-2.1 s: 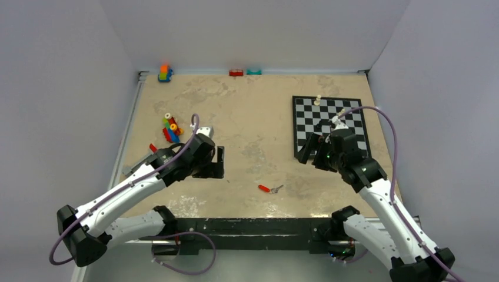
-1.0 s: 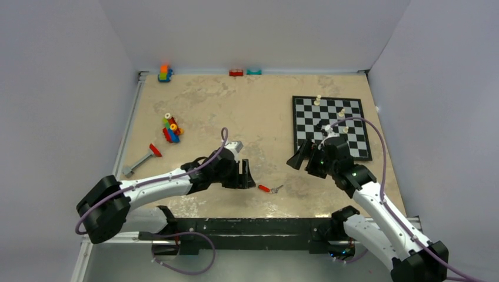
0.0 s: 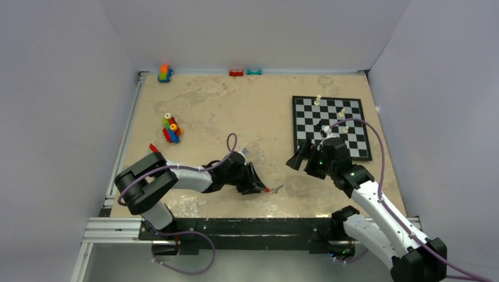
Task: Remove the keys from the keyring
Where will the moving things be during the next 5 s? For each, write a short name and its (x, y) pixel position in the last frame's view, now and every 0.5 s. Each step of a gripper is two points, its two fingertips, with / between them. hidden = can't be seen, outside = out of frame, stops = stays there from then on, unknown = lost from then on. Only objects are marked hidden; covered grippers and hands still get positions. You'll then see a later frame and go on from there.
keys on keyring with red tag: (270, 189) (269, 191) (271, 192) (271, 192) (272, 192) (273, 187) (271, 174) (263, 150) (255, 130) (250, 125) (247, 124)
robot's left gripper: (260, 191)/(265, 188) (261, 188)/(261, 188) (259, 180)/(270, 177) (264, 189)/(272, 187) (266, 188)/(270, 188) (272, 186)/(272, 186) (269, 170)/(269, 170) (258, 137)/(258, 137) (250, 124)/(250, 124) (244, 118)/(244, 118) (241, 117)/(241, 117)
robot's right gripper: (287, 163)/(305, 169) (286, 164)/(303, 170) (284, 164)/(301, 170) (284, 164)/(301, 169) (284, 164)/(301, 169) (285, 166)/(301, 170) (281, 158)/(294, 158) (283, 146)/(289, 134) (276, 137)/(278, 125) (261, 140)/(262, 130) (251, 133)/(251, 130)

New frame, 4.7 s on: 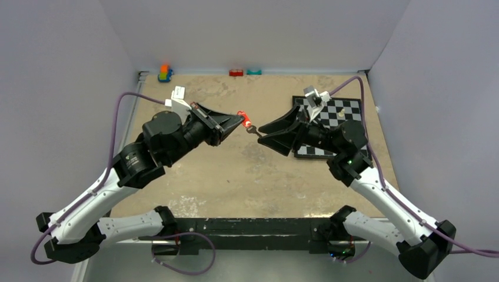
keys on keyring with red tag: (249, 124) (246, 124) (245, 126) (246, 131) (245, 135) (245, 138) (246, 139) stops
robot's left gripper: (243, 118)/(243, 118) (240, 116)/(240, 116) (237, 118)/(237, 118) (224, 131)/(229, 118) (206, 118)/(218, 121) (227, 124)/(236, 132) (241, 125)/(247, 130) (238, 129)/(243, 133) (244, 133)/(246, 134) (244, 133)/(248, 136) (234, 126)/(243, 134)
robot's right gripper: (258, 138)/(259, 128) (249, 135)/(249, 132) (248, 134)/(248, 134) (249, 135)/(249, 135) (249, 139)/(249, 139) (248, 139)/(248, 139) (250, 141)/(250, 141) (251, 140)/(251, 140) (252, 140)/(252, 140) stops

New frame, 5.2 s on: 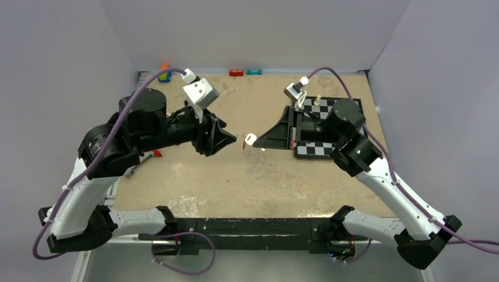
keys on keyring with red tag: (250, 141) (246, 140) (245, 141) (245, 142) (247, 141) (250, 140) (258, 139) (259, 139) stops
robot's left gripper: (227, 126)/(236, 138) (213, 138)/(219, 157) (228, 139)/(229, 149) (233, 136)/(235, 144) (226, 132)/(229, 142) (220, 105)/(226, 119) (247, 130)/(250, 139) (254, 131)/(256, 137) (260, 129)/(262, 134) (261, 134)/(262, 137) (260, 136)/(261, 137)
robot's right gripper: (254, 143)/(254, 143) (250, 142)/(250, 142) (249, 141)/(249, 141) (249, 143)/(249, 143) (251, 142)/(251, 142) (253, 143)/(253, 143) (263, 139)/(263, 139) (264, 140)/(264, 140) stops

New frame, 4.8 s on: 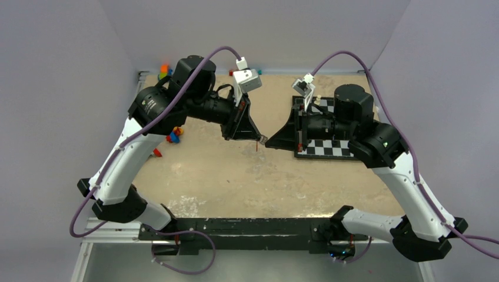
keys on keyring with red tag: (262, 142) (261, 142) (260, 142) (262, 137) (261, 134) (260, 131) (259, 128) (258, 128) (257, 129) (257, 134) (257, 135)
robot's left gripper: (261, 136)/(261, 137) (260, 136)/(260, 136) (260, 136)/(260, 136) (261, 132)/(261, 132) (260, 126)/(260, 126) (258, 122)/(258, 122) (257, 119)/(257, 119) (256, 117)/(258, 115) (250, 116)/(258, 114) (239, 103)/(244, 112) (253, 120)/(255, 125)
robot's right gripper: (266, 142)/(266, 142) (266, 142)/(266, 142) (267, 142)/(267, 142) (267, 138)/(267, 138) (266, 134)/(266, 134) (265, 132)/(265, 132) (264, 129)/(264, 129) (263, 127)/(263, 127) (262, 131)/(262, 131) (263, 135)/(263, 135) (263, 136)/(263, 136)

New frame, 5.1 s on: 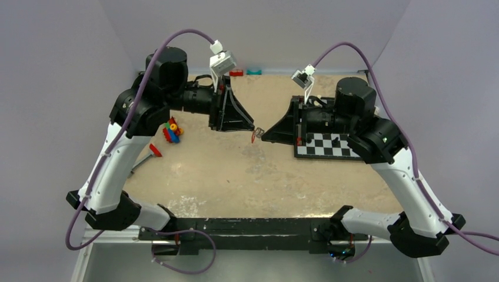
keys on keyring with red tag: (257, 135) (257, 135) (257, 135) (257, 135) (257, 134) (257, 128) (256, 124) (256, 122) (256, 120) (256, 119) (254, 124)
robot's left gripper: (253, 122)/(254, 126) (253, 123)/(254, 127) (255, 124)/(255, 126) (256, 126)/(256, 126) (255, 127)/(255, 127) (256, 120)/(256, 120) (252, 116)/(252, 116) (252, 113)/(252, 113) (253, 110)/(253, 110) stops
robot's right gripper: (263, 136)/(263, 136) (262, 136)/(262, 136) (262, 136)/(262, 136) (262, 135)/(262, 135) (262, 135)/(262, 135) (262, 130)/(262, 130) (261, 127)/(261, 127) stops

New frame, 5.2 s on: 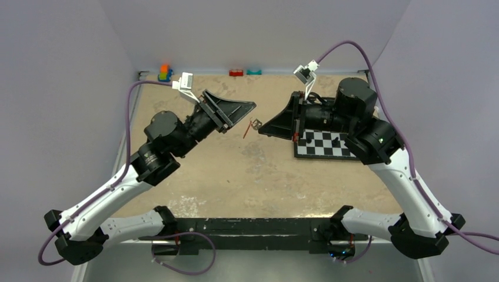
robot's left gripper: (251, 106)/(254, 103) (246, 106)/(250, 105) (234, 103)/(240, 106) (242, 113)/(246, 120) (249, 112)/(250, 118) (252, 115)/(253, 120) (256, 117)/(256, 119) (257, 120)/(258, 121) (256, 122)/(256, 122) (253, 118)/(253, 118) (255, 110)/(255, 110)

